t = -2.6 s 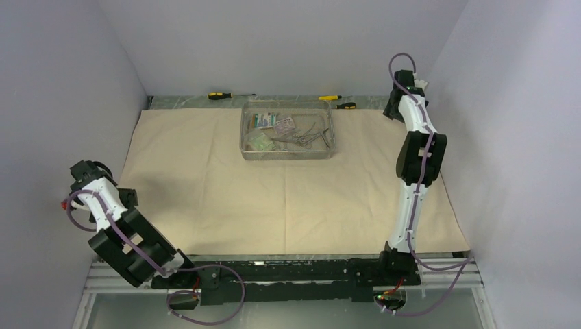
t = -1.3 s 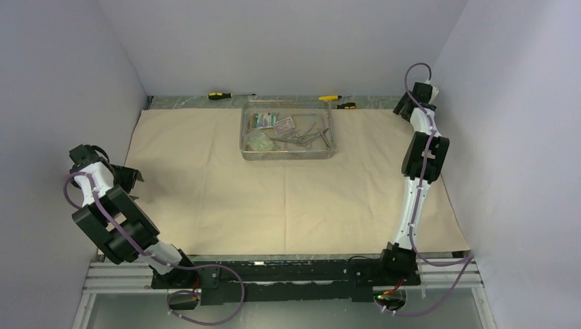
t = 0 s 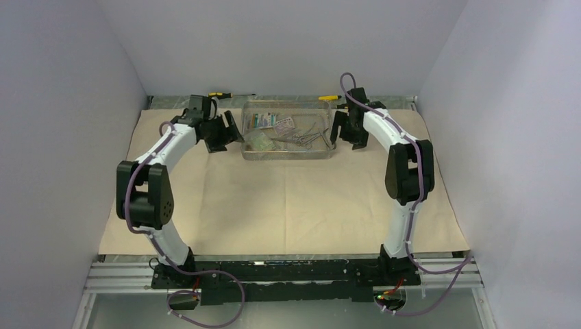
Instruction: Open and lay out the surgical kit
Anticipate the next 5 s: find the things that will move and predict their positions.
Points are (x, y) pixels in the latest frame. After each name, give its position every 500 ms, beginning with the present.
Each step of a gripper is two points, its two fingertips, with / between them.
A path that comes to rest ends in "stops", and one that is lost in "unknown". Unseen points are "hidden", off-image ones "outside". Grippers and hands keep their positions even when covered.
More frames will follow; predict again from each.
clear plastic tray: (288, 130) (288, 130) (288, 130) (297, 126) (321, 128) (342, 132) (348, 132) (350, 132) stops
metal tweezers: (287, 140) (287, 140) (287, 140) (297, 137) (320, 138) (340, 142) (347, 142) (349, 142) stops
metal tweezers: (287, 145) (287, 145) (287, 145) (297, 142) (320, 143) (340, 146) (346, 147) stops
metal tweezers: (325, 138) (325, 138) (325, 138) (334, 135) (357, 136) (377, 141) (384, 141) (386, 140) stops
robot's left gripper: (226, 148)/(243, 140) (236, 153)/(248, 148) (242, 149)/(243, 148) (250, 145)/(251, 144) (295, 143)/(295, 143) (303, 147)/(303, 147) (304, 153)/(309, 152) (302, 148)/(307, 147) (297, 151)/(302, 150) (293, 149)/(300, 148) (269, 128)/(289, 127)
robot's right gripper: (333, 143)/(352, 148) (332, 147)/(344, 149) (335, 147)/(336, 147) (345, 143)/(345, 143) (392, 146)/(393, 147) (397, 151)/(398, 151) (398, 148)/(402, 148) (399, 147)/(402, 148) (400, 150)/(403, 151) (400, 144)/(414, 148) (378, 121)/(395, 128)

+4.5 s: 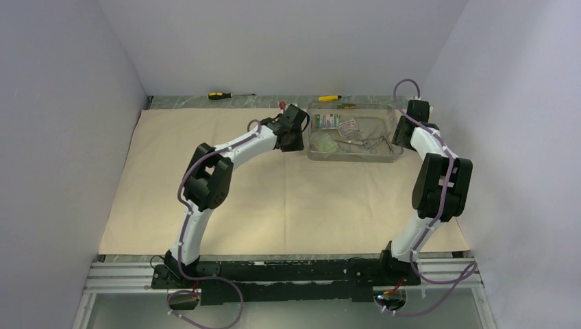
metal tweezers: (351, 142) (351, 142) (351, 142) (351, 142) (352, 139) (355, 130) (343, 113) (323, 90) (324, 88) (323, 92) (319, 92)
robot's left gripper: (293, 149)/(300, 148) (270, 128)/(289, 128) (253, 122)/(275, 122) (251, 119)/(271, 118) (246, 115)/(266, 114) (245, 115)/(266, 113) (249, 106)/(269, 102) (291, 97)/(307, 93) (309, 96)/(320, 92) (312, 86)/(321, 83) (314, 78)/(314, 78)
robot's right gripper: (400, 144)/(413, 148) (379, 121)/(396, 128) (356, 139)/(367, 146) (352, 138)/(356, 141) (352, 141)/(352, 141) (359, 131)/(359, 131) (360, 107)/(360, 107) (333, 96)/(333, 96) (335, 96)/(335, 96) (332, 99)/(332, 99) (329, 101)/(329, 101)

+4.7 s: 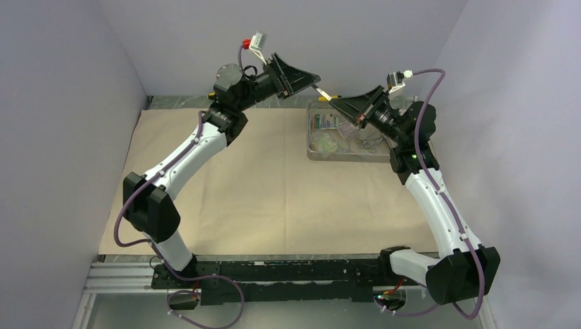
metal tweezers: (321, 92) (318, 93) (312, 112) (309, 114) (310, 117) (353, 185) (370, 200) stops
robot's left gripper: (315, 80)/(319, 77) (311, 78)/(311, 78) (309, 95)/(309, 95) (308, 100)/(308, 100) (302, 104)/(309, 105) (250, 133)/(273, 131) (238, 157)/(262, 156) (239, 156)/(262, 156) (240, 156)/(263, 156) (239, 152)/(262, 152) (230, 143)/(254, 142)
robot's right gripper: (331, 100)/(331, 100) (327, 99)/(329, 104) (320, 104)/(326, 100) (303, 121)/(307, 119) (307, 121)/(307, 121) (352, 185)/(352, 185) (372, 198)/(372, 198) (372, 205)/(372, 205) (369, 207)/(374, 208) (367, 194)/(376, 195) (359, 133)/(369, 135)

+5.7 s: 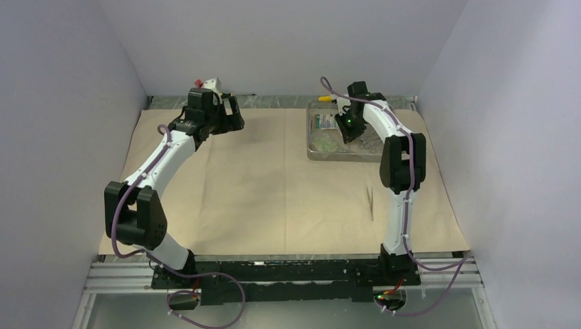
metal tweezers: (350, 146) (350, 146) (350, 146) (350, 146) (350, 146) (350, 146) (350, 146) (355, 132) (340, 118) (297, 118) (266, 126)
robot's left gripper: (220, 126)/(243, 122) (219, 125)/(243, 121) (220, 124)/(243, 119) (219, 124)/(243, 120) (220, 124)/(243, 120) (221, 125)/(244, 120) (221, 125)/(244, 120) (221, 124)/(244, 120) (231, 115)/(252, 112) (250, 108)/(267, 104) (241, 115)/(258, 110)
robot's right gripper: (345, 143)/(349, 141) (348, 152)/(350, 150) (346, 155)/(349, 152) (348, 146)/(348, 146) (348, 144)/(356, 136) (349, 154)/(354, 147) (351, 150)/(352, 149) (354, 141)/(354, 140) (345, 109)/(346, 108) (284, 104)/(285, 103) (256, 123)/(257, 122)

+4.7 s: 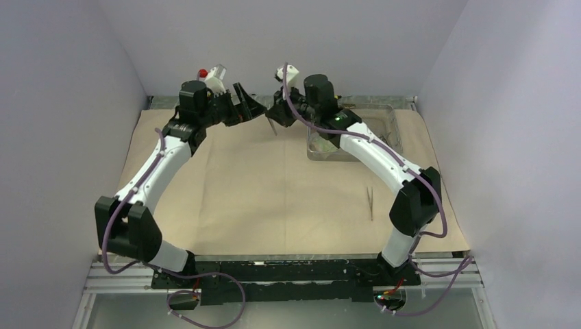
metal tweezers: (271, 123) (263, 129) (255, 135) (256, 139) (262, 142) (267, 145) (267, 144) (287, 154) (339, 192) (353, 205) (354, 205)
robot's left gripper: (249, 114)/(266, 109) (242, 115)/(257, 110) (245, 119)/(252, 116) (251, 120)/(251, 120) (261, 121)/(261, 121) (267, 124)/(267, 124) (267, 123)/(267, 123) (248, 114)/(265, 121) (224, 148)/(248, 150) (224, 144)/(248, 146) (225, 144)/(249, 146)
robot's right gripper: (267, 113)/(268, 112) (251, 125)/(252, 124) (249, 127)/(251, 126) (248, 129)/(250, 127) (266, 132)/(282, 120) (265, 141)/(269, 134) (263, 139)/(264, 137) (276, 140)/(276, 140) (343, 191)/(343, 191) (354, 204)/(354, 204) (348, 203)/(360, 202)

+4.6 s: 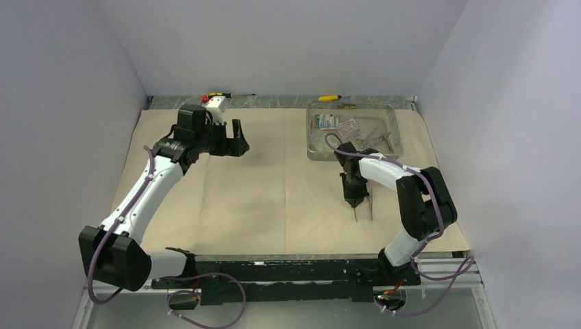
metal tweezers: (389, 143) (389, 143) (389, 143) (389, 143) (389, 143) (389, 143) (389, 143) (387, 142) (383, 127) (353, 110) (312, 106)
robot's left gripper: (225, 144)/(249, 146) (225, 143)/(249, 145) (225, 134)/(249, 136) (232, 128)/(255, 128) (230, 129)/(253, 129) (228, 130)/(252, 129) (228, 131)/(252, 131) (228, 133)/(251, 132) (228, 133)/(251, 133) (232, 127)/(254, 128) (254, 115)/(271, 115)
robot's right gripper: (354, 205)/(355, 205) (347, 197)/(359, 197) (371, 139)/(382, 143) (369, 134)/(378, 139) (380, 132)/(389, 137) (383, 135)/(390, 135) (386, 140)/(389, 140) (386, 140)/(387, 140) (380, 131)/(380, 131) (366, 102)/(367, 102) (310, 104)/(310, 104)

